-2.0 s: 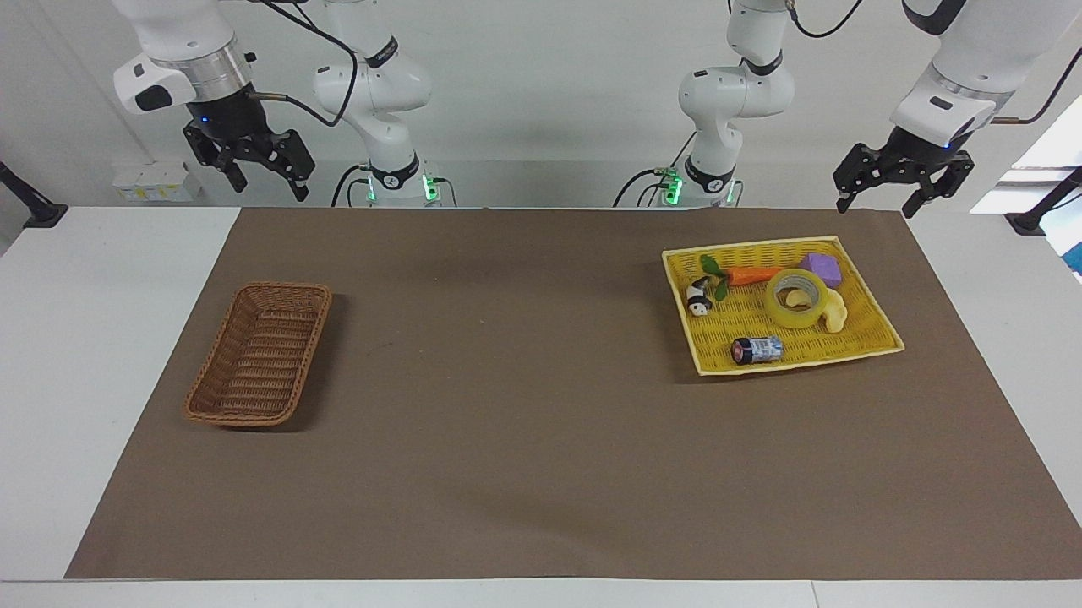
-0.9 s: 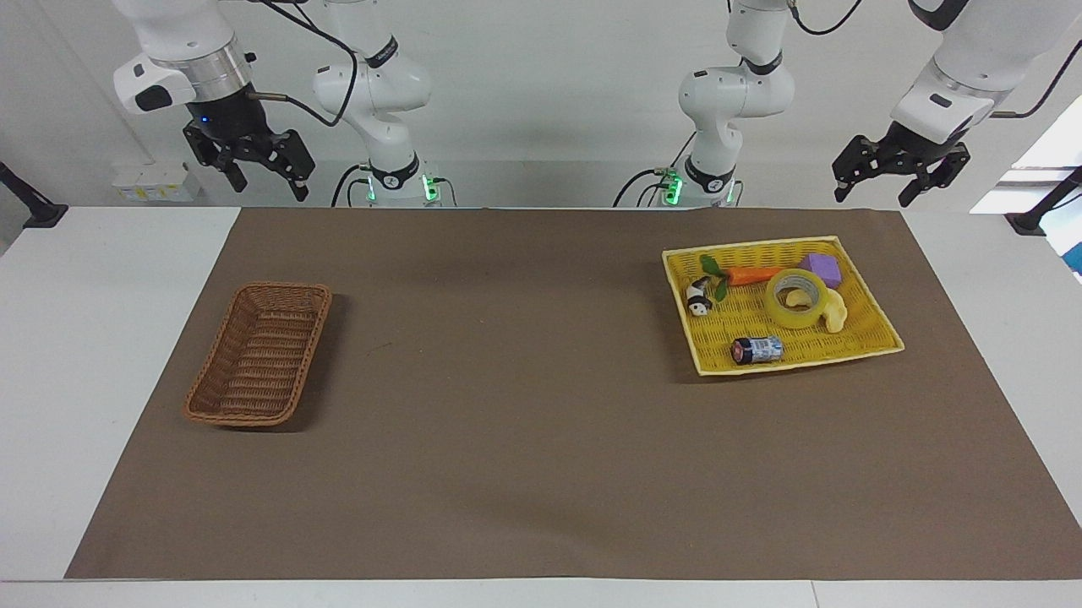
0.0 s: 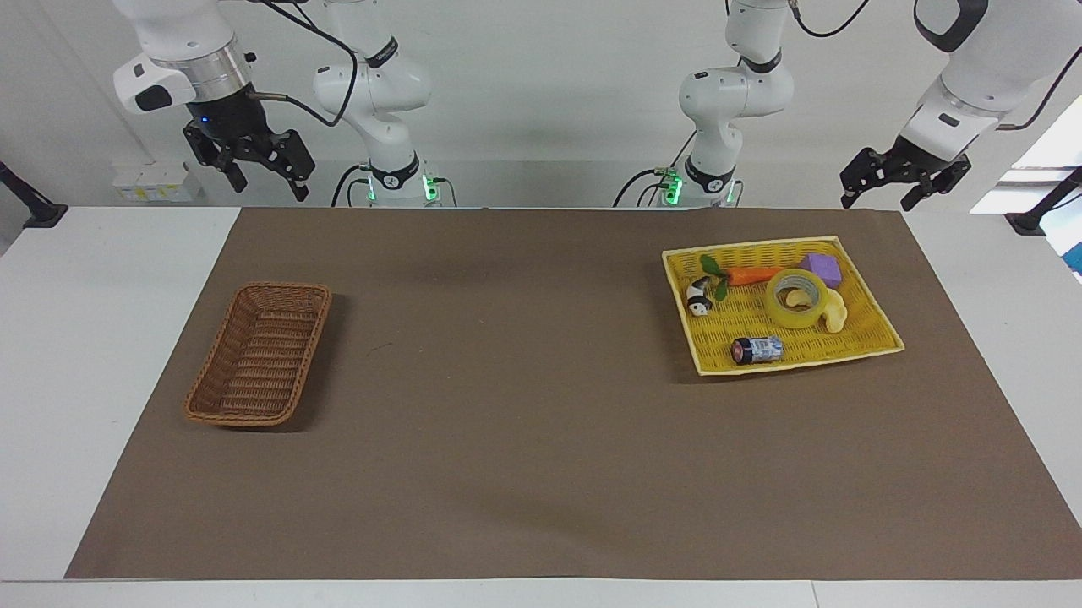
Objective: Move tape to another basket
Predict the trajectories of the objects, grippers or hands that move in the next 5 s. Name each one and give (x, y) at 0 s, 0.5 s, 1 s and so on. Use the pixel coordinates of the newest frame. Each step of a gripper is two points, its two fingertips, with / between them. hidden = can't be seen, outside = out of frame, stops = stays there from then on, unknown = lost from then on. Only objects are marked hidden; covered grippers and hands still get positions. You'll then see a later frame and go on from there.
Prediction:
yellow tape roll: (795, 297) (795, 297) (794, 297) (788, 295) (772, 296) (743, 283) (698, 254) (641, 218) (613, 185) (592, 167) (574, 177)
left gripper: (240, 189)/(303, 199) (240, 189)/(303, 199) (240, 189)/(303, 199) (240, 189)/(303, 199) (240, 189)/(303, 199) (240, 189)/(303, 199) (240, 189)/(303, 199) (240, 189)/(303, 199) (241, 189)/(303, 199) (260, 187)/(323, 194) (349, 184)/(411, 174)
right gripper: (847, 208)/(906, 209) (833, 262)/(886, 262) (805, 279)/(844, 281) (801, 286)/(816, 293) (784, 293)/(800, 297) (760, 276)/(771, 287) (719, 249)/(728, 264) (661, 215)/(667, 235) (633, 185)/(636, 203) (611, 174)/(616, 193) (593, 185)/(600, 205)

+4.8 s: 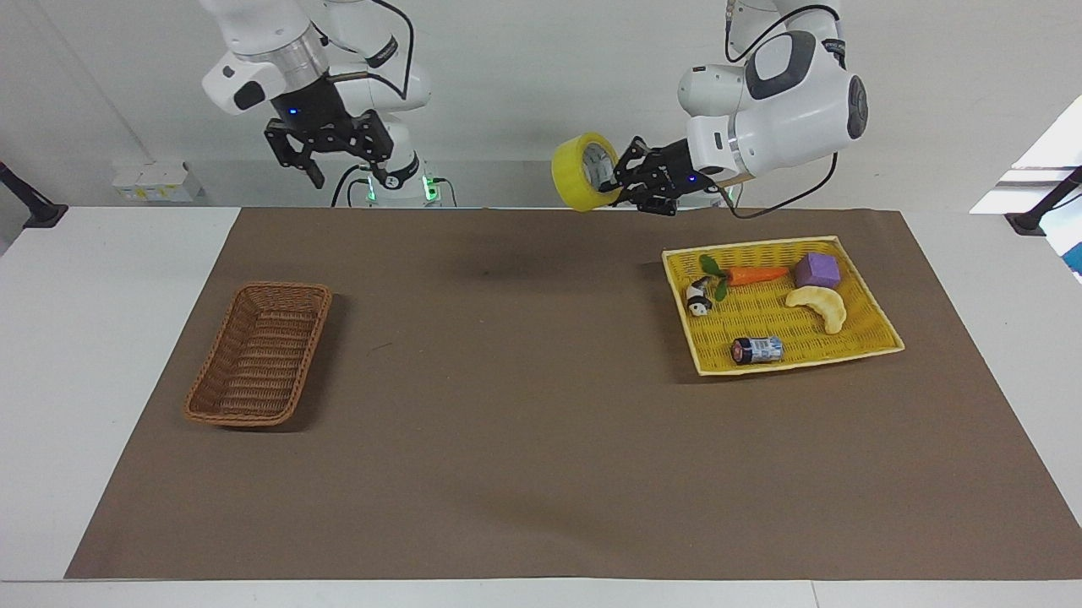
yellow tape roll: (587, 172) (549, 187) (524, 171) (518, 172) (506, 176) (456, 188) (345, 226) (250, 306) (235, 352) (249, 355) (264, 351)
left gripper: (320, 186)/(382, 179) (408, 181)/(469, 164) (470, 184)/(519, 157) (482, 179)/(524, 161) (486, 176)/(521, 165) (434, 187)/(471, 176) (321, 221)/(363, 214) (231, 302)/(275, 295) (216, 350)/(255, 342) (235, 356)/(266, 344) (252, 345)/(294, 328)
right gripper: (605, 181)/(612, 199) (570, 194)/(576, 216) (546, 181)/(551, 201) (540, 180)/(547, 201) (536, 177)/(548, 202) (559, 170)/(585, 212) (645, 207)/(678, 243) (725, 254)/(775, 277) (797, 274)/(860, 279) (822, 240)/(885, 240) (830, 220)/(893, 218)

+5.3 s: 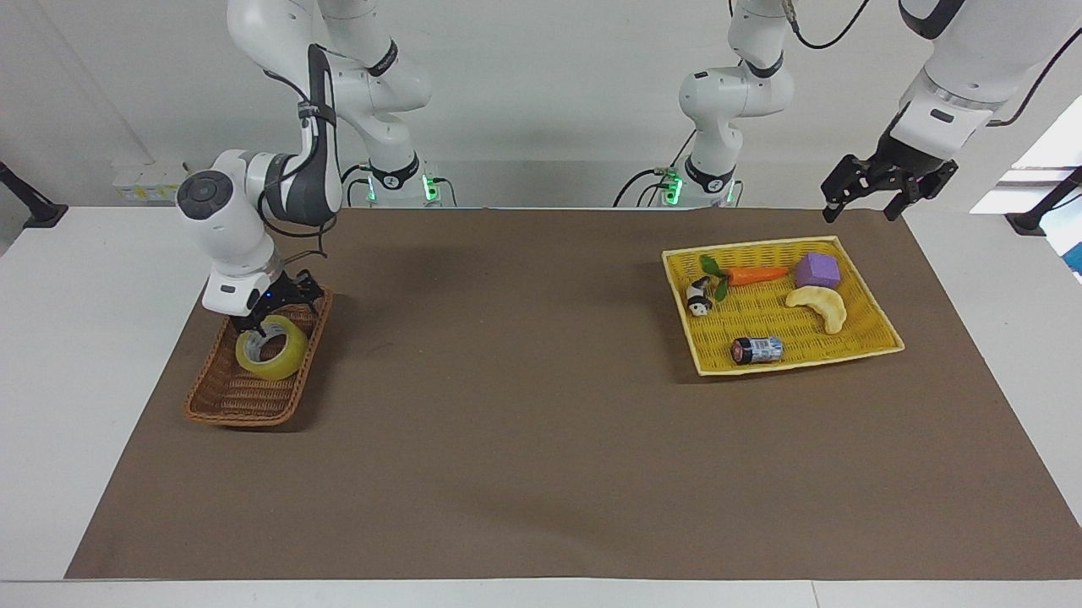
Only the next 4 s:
left gripper: (259, 333)/(316, 312) (252, 304)/(309, 299) (262, 268)/(320, 274) (231, 202)/(290, 213) (232, 190)/(293, 201) (221, 191)/(281, 202) stops

